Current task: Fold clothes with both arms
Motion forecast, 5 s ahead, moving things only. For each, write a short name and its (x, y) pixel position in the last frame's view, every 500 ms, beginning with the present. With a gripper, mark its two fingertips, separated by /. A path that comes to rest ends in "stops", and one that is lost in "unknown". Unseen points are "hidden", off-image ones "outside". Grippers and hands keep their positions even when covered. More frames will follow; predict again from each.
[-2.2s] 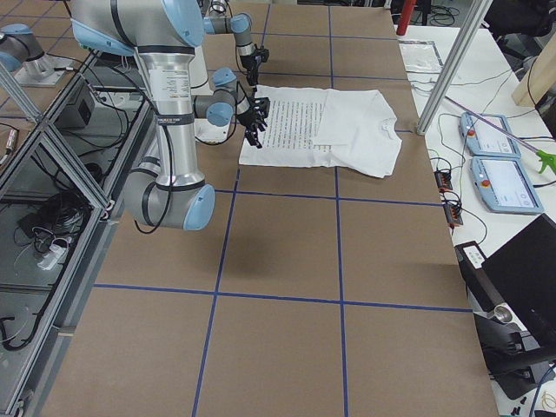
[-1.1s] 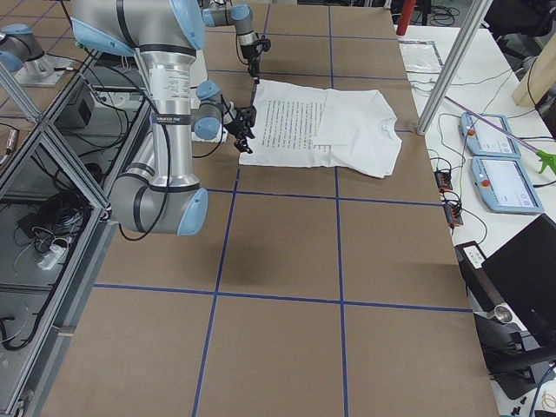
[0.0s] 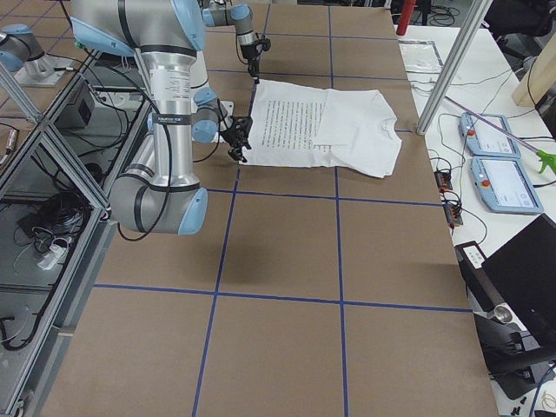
white printed T-shirt: (321, 128) (321, 128) (321, 128) (321, 128) (321, 128) (322, 127) (322, 127) (322, 126) (316, 122) (309, 119) (316, 122)
robot's left gripper: (258, 84)/(258, 85) (258, 84)/(258, 85) (258, 84)/(258, 85) (258, 84)/(258, 84) (258, 84)/(258, 84) (258, 84)/(258, 84) (258, 83)/(258, 84) (257, 79)/(257, 79) (253, 46)/(253, 46) (266, 41)/(265, 41) (299, 39)/(299, 39)
robot's right gripper: (250, 150)/(246, 162) (250, 153)/(247, 163) (250, 155)/(247, 163) (249, 156)/(246, 164) (247, 155)/(243, 165) (245, 157)/(242, 165) (245, 159)/(244, 162) (245, 150)/(245, 150) (237, 121)/(237, 122) (254, 107)/(253, 107) (288, 106)/(288, 107)

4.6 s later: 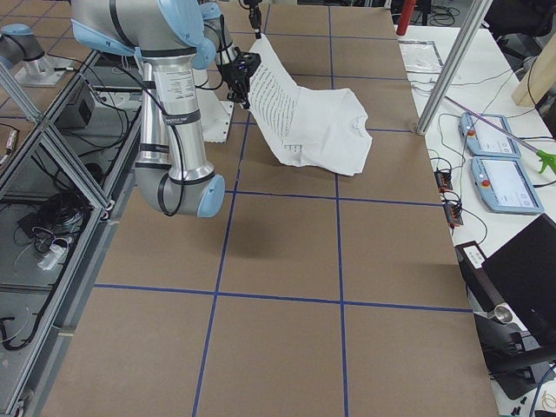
white printed T-shirt: (308, 118) (317, 122) (326, 126) (329, 128) stops
robot's left gripper: (270, 41)/(270, 41) (303, 38)/(303, 38) (331, 45)/(331, 45) (348, 64)/(348, 65) (352, 81)/(352, 81) (351, 87)/(351, 87) (351, 85)/(350, 89) (332, 74)/(329, 83) (309, 83)/(305, 90) (304, 88)/(301, 94) (303, 92)/(303, 93)
robot's right gripper: (257, 106)/(257, 107) (294, 107)/(293, 107) (332, 113)/(332, 113) (354, 125)/(354, 125) (364, 147)/(364, 147) (365, 151)/(365, 152) (366, 153)/(365, 156) (356, 149)/(355, 163) (351, 146)/(349, 161) stops

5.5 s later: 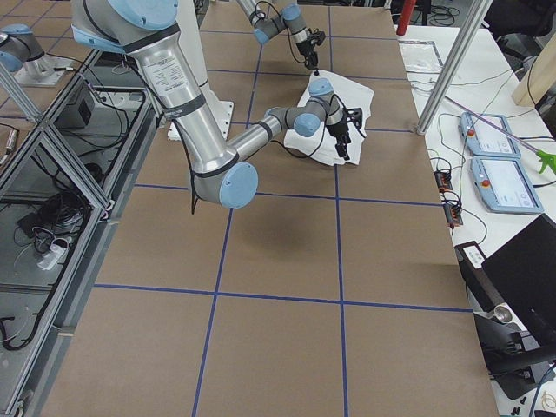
white printed T-shirt: (330, 120) (343, 98) (348, 97) (352, 98) (356, 99) (357, 99) (357, 99) (357, 99) (357, 99) (358, 99) (345, 106)
robot's left gripper: (317, 77)/(317, 77) (358, 58)/(357, 58) (384, 62)/(383, 63) (378, 57)/(375, 65) (373, 52)/(368, 63) (371, 52)/(366, 63) stops
robot's right gripper: (349, 144)/(348, 160) (346, 141)/(345, 157) (341, 134)/(339, 150) (335, 118)/(330, 133) (324, 113)/(314, 126) (316, 113)/(306, 124) (315, 114)/(307, 122) (313, 115)/(305, 123) (312, 118)/(309, 122) (315, 121)/(315, 121) (310, 134)/(310, 135)

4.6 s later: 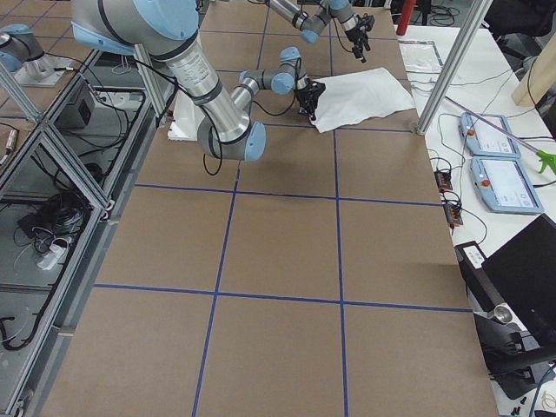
white printed T-shirt: (358, 99) (343, 107) (329, 114) (321, 118) stops
robot's left gripper: (369, 52)/(364, 63) (368, 52)/(364, 63) (368, 52)/(364, 62) (368, 52)/(364, 63) (365, 55)/(360, 65) (342, 57)/(339, 64) (291, 69)/(290, 73) (272, 88)/(274, 93) (268, 94)/(270, 99) (265, 97)/(266, 101) (267, 100)/(267, 101)
robot's right gripper: (317, 123)/(317, 123) (307, 135)/(307, 135) (272, 126)/(272, 126) (263, 121)/(262, 122) (276, 112)/(270, 123) (293, 109)/(287, 125) (294, 121)/(288, 139) stops

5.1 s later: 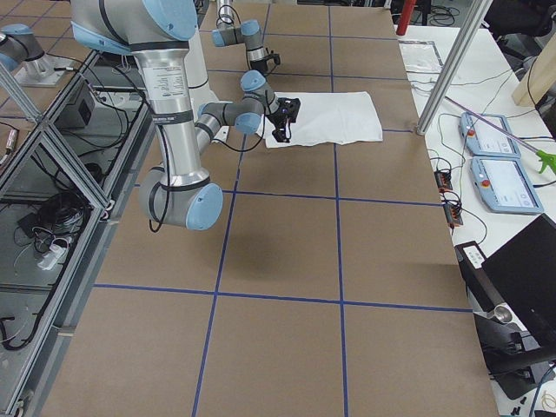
robot's right gripper: (294, 124)/(289, 142) (294, 124)/(289, 142) (294, 124)/(289, 142) (294, 124)/(289, 142) (294, 124)/(289, 142) (294, 125)/(289, 143) (293, 128)/(286, 144) (282, 130)/(272, 144) (273, 130)/(263, 143) stops

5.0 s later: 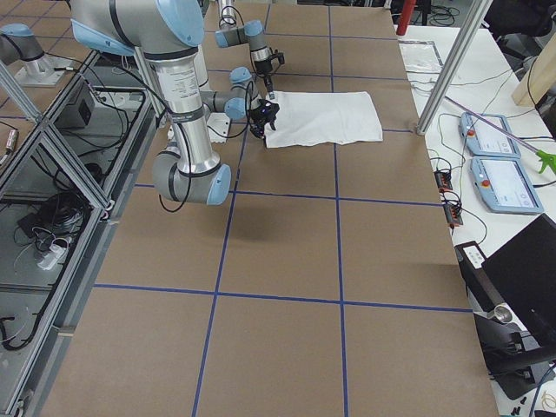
white printed T-shirt: (320, 118) (320, 118) (321, 117) (314, 114) (301, 108) (308, 110) (314, 112) (318, 112) stops
robot's left gripper: (273, 99)/(273, 99) (273, 99)/(273, 99) (273, 98)/(273, 99) (268, 87)/(268, 87) (261, 67)/(261, 67) (278, 67)/(278, 67) (310, 67)/(310, 68) (328, 82)/(328, 82) (331, 85)/(331, 86) (331, 82)/(332, 86) (328, 77)/(327, 86)
robot's right gripper: (274, 130)/(266, 140) (272, 135)/(270, 137) (274, 133)/(273, 134) (273, 119)/(272, 120) (262, 105)/(261, 105) (277, 102)/(276, 103) (311, 101)/(311, 102) (332, 106)/(332, 106) (337, 111)/(337, 112) (340, 109)/(339, 110) (344, 100)/(338, 113)

